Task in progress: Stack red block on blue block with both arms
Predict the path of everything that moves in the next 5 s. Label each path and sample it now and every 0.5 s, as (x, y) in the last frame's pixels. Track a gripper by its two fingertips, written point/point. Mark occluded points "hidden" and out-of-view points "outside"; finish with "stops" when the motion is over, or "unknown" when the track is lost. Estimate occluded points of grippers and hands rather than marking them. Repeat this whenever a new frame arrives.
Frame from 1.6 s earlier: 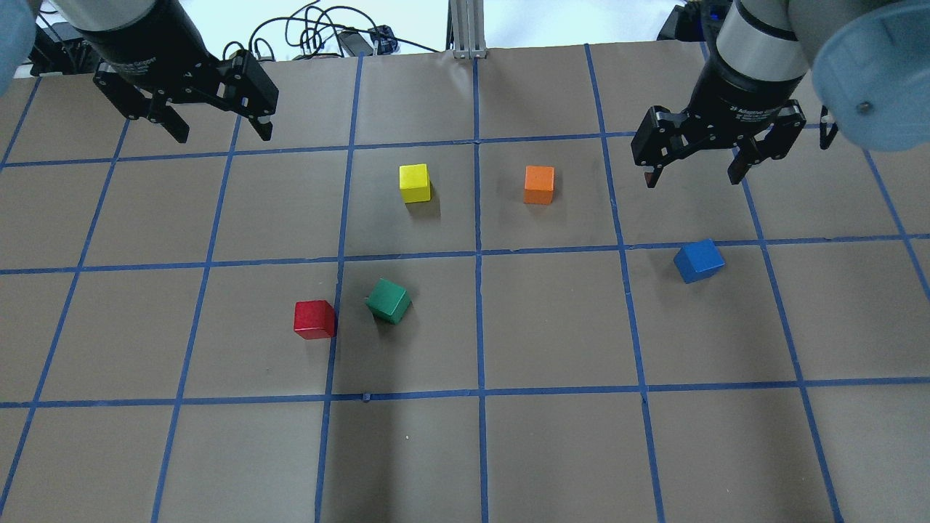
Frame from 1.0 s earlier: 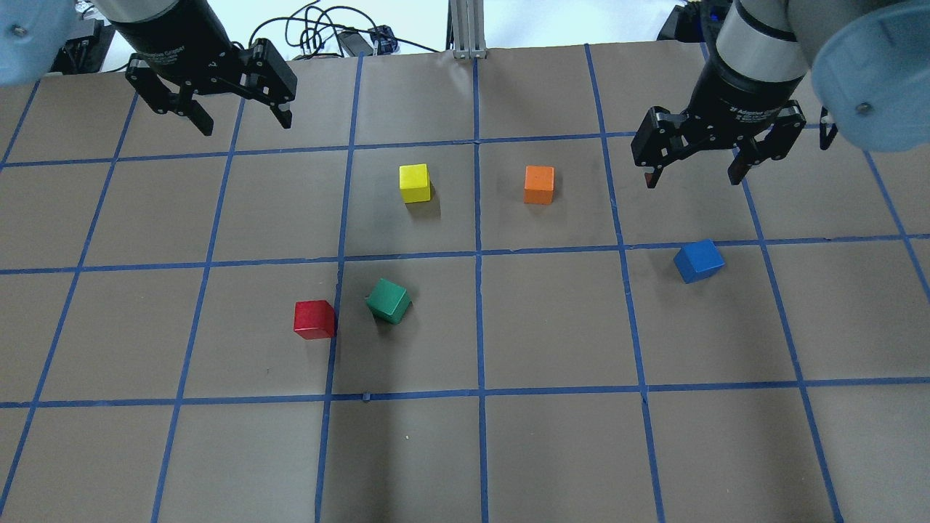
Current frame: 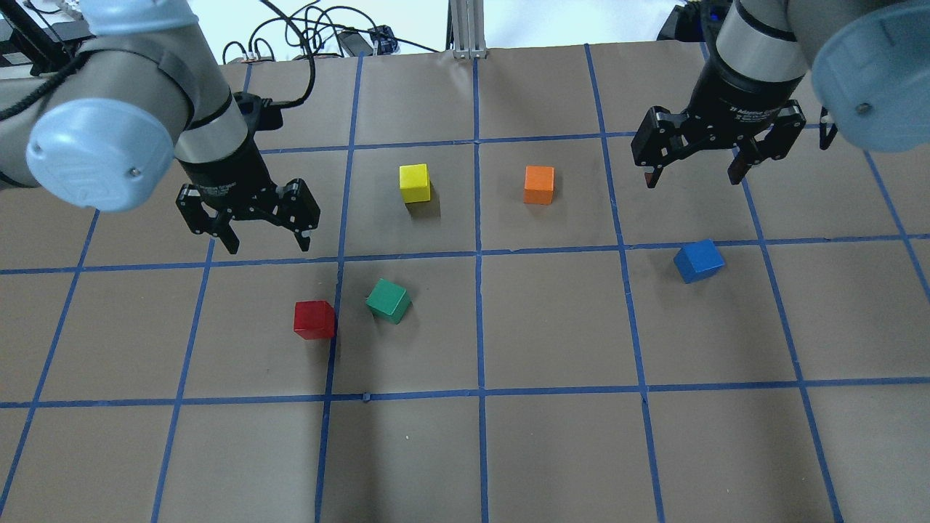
red block: (314, 320) (314, 320) (314, 320) (314, 320) (306, 294) (357, 253) (436, 254) (480, 257) stops
robot's left gripper: (238, 249)/(304, 246) (254, 291)/(313, 289) (280, 316)/(334, 313) (288, 315)/(337, 315) (291, 296)/(323, 295) (343, 245)/(377, 239) (439, 242)/(471, 235) (464, 254)/(494, 249) (456, 250)/(494, 247) (416, 214)/(470, 211) (306, 169)/(368, 170)
robot's right gripper: (652, 181)/(728, 178) (652, 181)/(729, 178) (653, 181)/(729, 178) (653, 181)/(729, 178) (652, 184)/(729, 181) (651, 186)/(727, 183) (651, 186)/(727, 183) (652, 186)/(727, 182) (651, 187)/(726, 184) (647, 181)/(721, 178) (624, 162)/(692, 159)

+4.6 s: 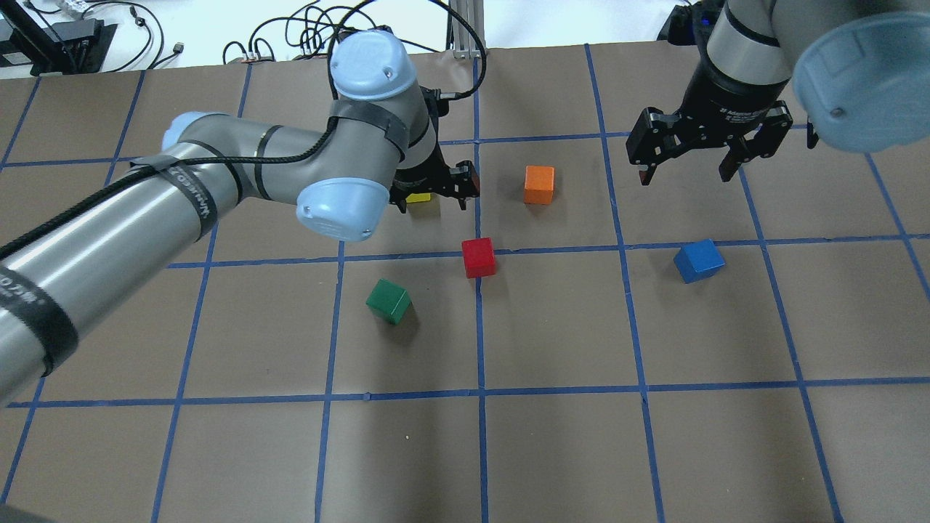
red block: (480, 259) (480, 259) (480, 259) (480, 259) (480, 259) (480, 259) (480, 259) (481, 252) (482, 244) (523, 220) (637, 217)
robot's left gripper: (405, 206)/(459, 203) (288, 166)/(351, 168) (195, 129)/(271, 131) (190, 121)/(268, 122) (187, 125)/(266, 125) (190, 128)/(268, 127) stops
robot's right gripper: (646, 179)/(720, 176) (618, 160)/(684, 156) (538, 176)/(598, 169) (488, 206)/(544, 199) (467, 229)/(520, 221) (457, 247)/(508, 238) (457, 261)/(507, 252) (458, 265)/(500, 258) (467, 257)/(496, 252) (509, 221)/(541, 218) (622, 213)/(656, 208)

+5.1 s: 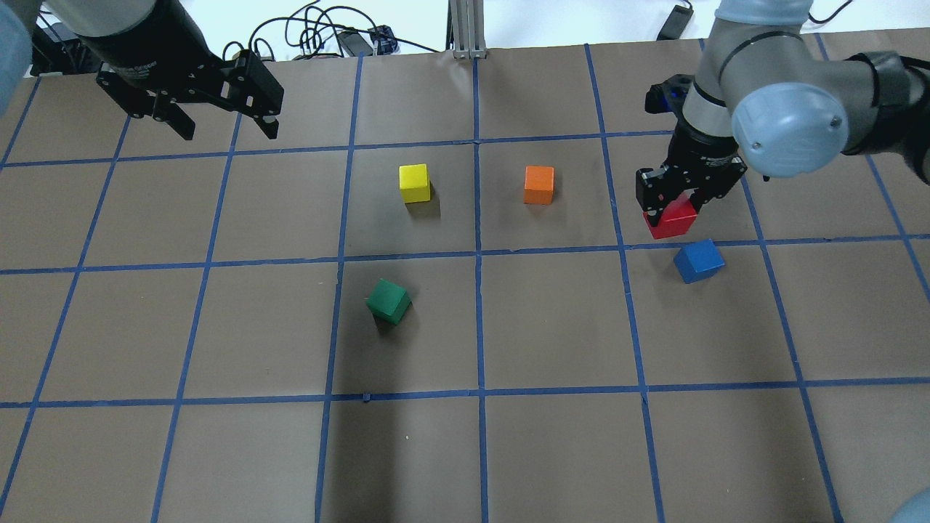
red block: (670, 216) (711, 229) (713, 234) (710, 240) stops
robot's right gripper: (652, 220)/(685, 214) (698, 234)/(729, 226) (699, 240)/(729, 231) (698, 242)/(728, 234) (696, 251)/(726, 242) (696, 250)/(726, 241) (690, 251)/(738, 237) (703, 236)/(757, 221) (728, 195)/(796, 185) (696, 182)/(772, 173) (659, 191)/(735, 181)

